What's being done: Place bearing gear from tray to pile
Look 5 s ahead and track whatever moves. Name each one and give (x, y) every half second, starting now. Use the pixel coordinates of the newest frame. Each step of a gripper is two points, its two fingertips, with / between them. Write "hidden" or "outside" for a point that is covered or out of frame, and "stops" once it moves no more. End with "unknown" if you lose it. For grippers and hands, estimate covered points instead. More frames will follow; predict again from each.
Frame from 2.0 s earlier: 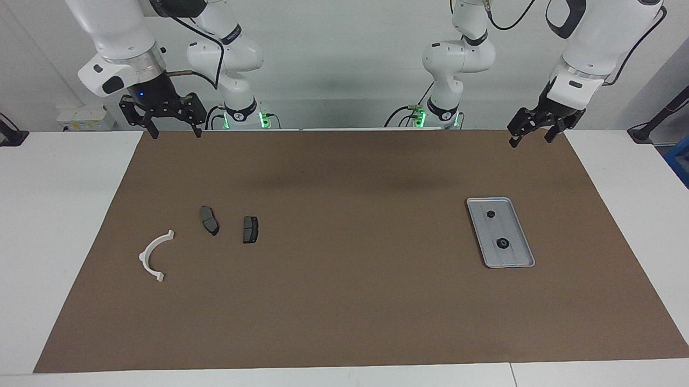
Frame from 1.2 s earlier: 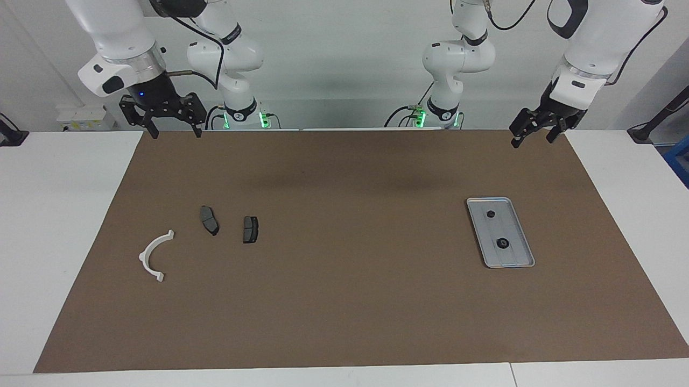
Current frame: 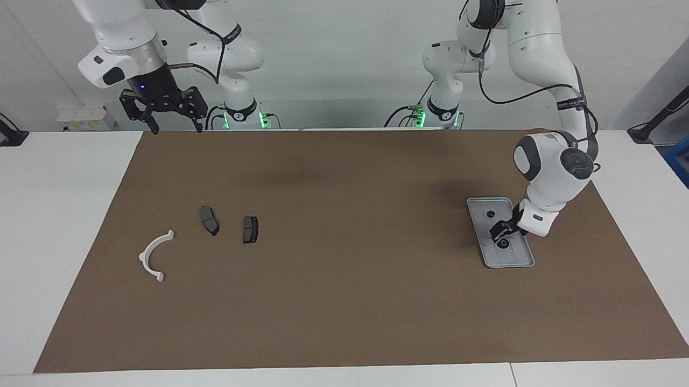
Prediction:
large black bearing gear: (503, 243) (503, 243) (498, 241) (421, 236) (386, 234) stops
robot's left gripper: (498, 241)/(524, 234) (499, 247)/(515, 242) (497, 246)/(506, 243) (410, 239)/(420, 234) (386, 240)/(395, 235) (393, 237)/(415, 225) (480, 215)/(506, 209) (486, 219)/(509, 214) (484, 217)/(502, 214) (484, 217)/(500, 214) (490, 216)/(496, 215)
robot's right gripper: (158, 131)/(198, 130) (159, 131)/(199, 129) (159, 130)/(200, 128) (161, 131)/(202, 130) (179, 159)/(216, 156) (207, 160)/(243, 160) (293, 177)/(325, 182) (344, 202)/(373, 211) (369, 219)/(397, 228) (374, 223)/(401, 232) (376, 231)/(400, 238)

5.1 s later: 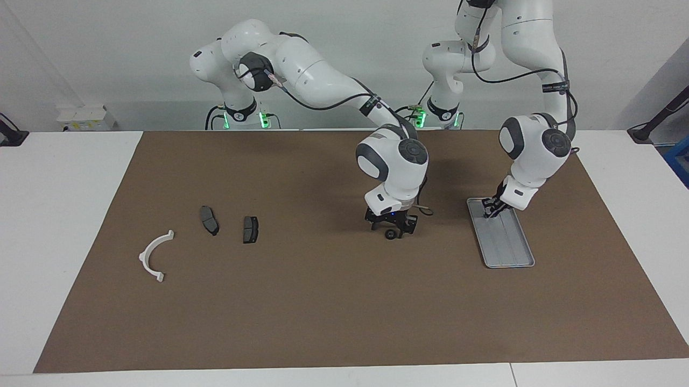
large black bearing gear: (390, 233) (386, 233) (319, 218) (215, 250) (214, 277) (212, 283) stops
small black bearing gear: (491, 214) (506, 203) (487, 203) (405, 211) (380, 232) stops
robot's left gripper: (490, 216)/(497, 215) (509, 203)/(516, 201) (496, 204)/(502, 202) (407, 209)/(414, 207) (381, 235)/(387, 233) (383, 235)/(389, 233) (394, 235)/(417, 224) (487, 187)/(514, 177) (515, 168)/(544, 161) (522, 167)/(552, 160) (523, 156)/(555, 150)
robot's right gripper: (377, 232)/(400, 239) (384, 235)/(395, 238) (323, 223)/(336, 225) (203, 250)/(217, 248) (210, 281)/(223, 279) (207, 286)/(220, 284) (209, 253)/(245, 249) (324, 199)/(357, 205) (367, 221)/(395, 230) (372, 229)/(399, 238) (375, 231)/(395, 237)

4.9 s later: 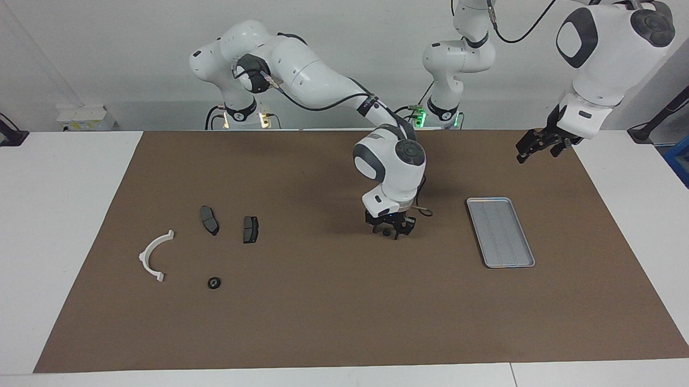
small black bearing gear: (385, 232) (385, 232) (342, 237) (274, 260) (245, 277) stops
robot's left gripper: (523, 160)/(554, 154) (516, 157)/(549, 152) (512, 156)/(545, 151) stops
robot's right gripper: (375, 231)/(395, 238) (381, 233)/(390, 236) (357, 237)/(365, 239) (238, 264)/(247, 264) (246, 280)/(254, 280) (240, 280)/(248, 279) (227, 279)/(257, 278) (218, 279)/(251, 278) (187, 249)/(224, 249) (173, 160)/(213, 161) (175, 124)/(214, 123)

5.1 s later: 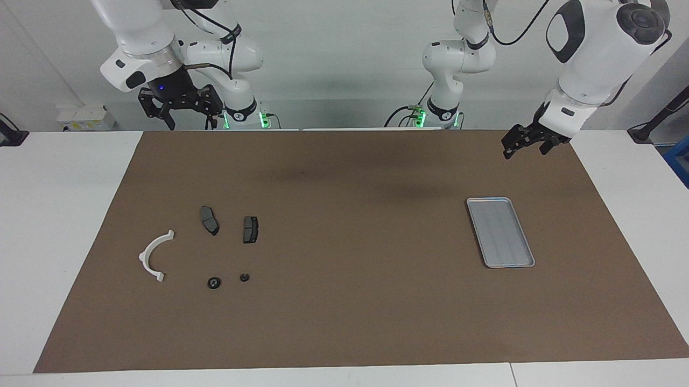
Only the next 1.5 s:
robot's right gripper: (174, 127)/(213, 125) (162, 137)/(203, 136) (166, 137)/(207, 136) unknown

